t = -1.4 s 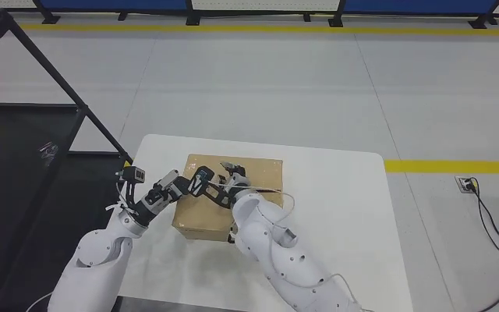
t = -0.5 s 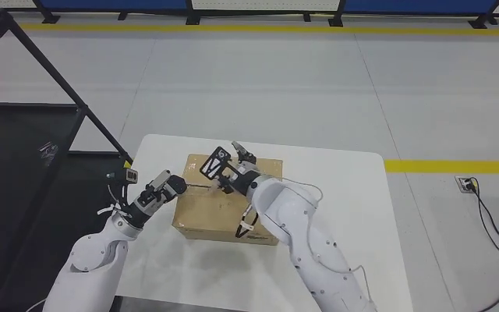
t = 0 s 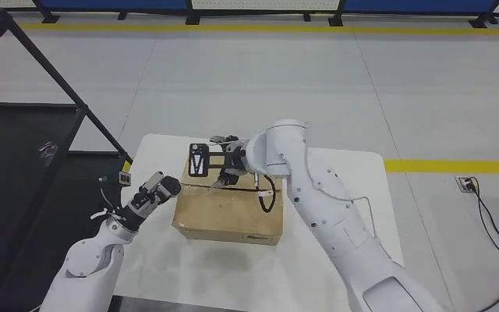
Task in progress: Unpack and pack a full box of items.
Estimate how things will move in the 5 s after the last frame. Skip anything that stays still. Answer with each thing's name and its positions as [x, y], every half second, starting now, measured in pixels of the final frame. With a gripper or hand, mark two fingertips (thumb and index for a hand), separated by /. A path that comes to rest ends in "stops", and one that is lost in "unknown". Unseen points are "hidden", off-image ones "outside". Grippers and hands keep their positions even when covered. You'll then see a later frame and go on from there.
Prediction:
robot's left gripper: [177, 181]/[159, 173] [168, 183]/[147, 174] [168, 182]/[147, 174] [167, 182]/[146, 174] [166, 181]/[144, 174] [163, 181]/[140, 173] [164, 181]/[142, 173] [170, 180]/[149, 173] [175, 176]/[154, 167] [173, 173]/[154, 163] [178, 176]/[161, 168]
robot's right gripper: [215, 190]/[218, 138] [219, 191]/[216, 142] [216, 191]/[211, 158] [216, 185]/[214, 173] [214, 191]/[209, 171] [217, 194]/[212, 175] [214, 184]/[214, 184] [203, 168]/[203, 168] [207, 157]/[207, 157] [225, 178]/[225, 178] [220, 176]/[220, 175]

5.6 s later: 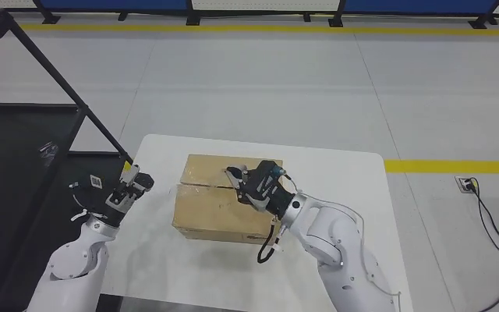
brown cardboard box: [230, 199] [232, 200] [242, 203] stops
robot's left gripper: [148, 177]/[135, 166] [174, 191]/[164, 179] [185, 203]/[171, 191] [176, 182]/[159, 177] [210, 184]/[202, 176] [229, 184]/[226, 175] [240, 184]/[241, 173] [243, 185]/[247, 174] stops
robot's right gripper: [225, 170]/[225, 170] [235, 167]/[235, 166] [252, 166]/[252, 165] [269, 176]/[269, 176] [271, 182]/[271, 182] [272, 184]/[272, 184] [273, 181]/[273, 181] [269, 184]/[282, 179] [273, 182]/[291, 174] [250, 173]/[265, 163] [252, 167]/[262, 160]

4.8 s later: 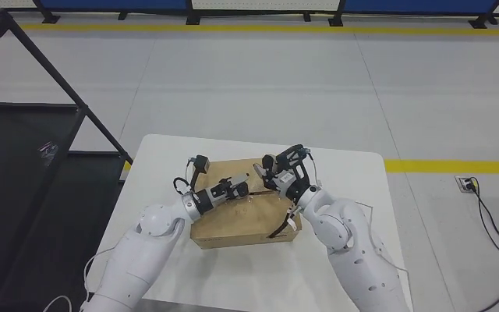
robot's left gripper: [245, 185]/[246, 174] [246, 183]/[248, 172] [257, 182]/[263, 171] [269, 182]/[279, 172] [277, 178]/[290, 167] [286, 184]/[299, 174] [271, 170]/[280, 162] [203, 157]/[196, 151] [198, 174]/[189, 169] [186, 178]/[174, 173] [174, 181]/[157, 177]
robot's right gripper: [251, 166]/[264, 159] [255, 165]/[269, 157] [286, 168]/[300, 162] [300, 174]/[314, 167] [304, 175]/[319, 169] [301, 172]/[317, 165] [304, 167]/[320, 160] [261, 186]/[272, 174] [263, 185]/[263, 185] [250, 183]/[250, 183] [230, 182]/[231, 182]

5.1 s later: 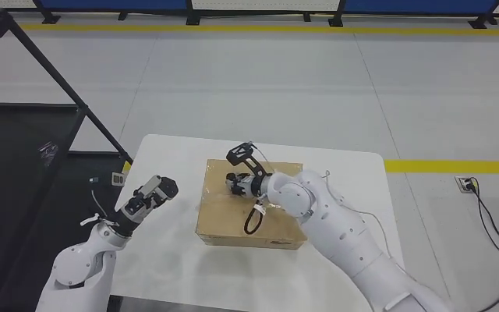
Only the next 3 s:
robot's left gripper: [174, 182]/[157, 178] [182, 191]/[163, 189] [208, 202]/[199, 192] [203, 189]/[195, 176] [213, 188]/[204, 179] [213, 188]/[207, 176] [191, 174]/[177, 162]
robot's right gripper: [226, 182]/[226, 182] [213, 169]/[213, 169] [253, 168]/[253, 168] [257, 176]/[258, 176] [245, 196]/[245, 196] [253, 193]/[253, 193] [277, 186]/[277, 186]

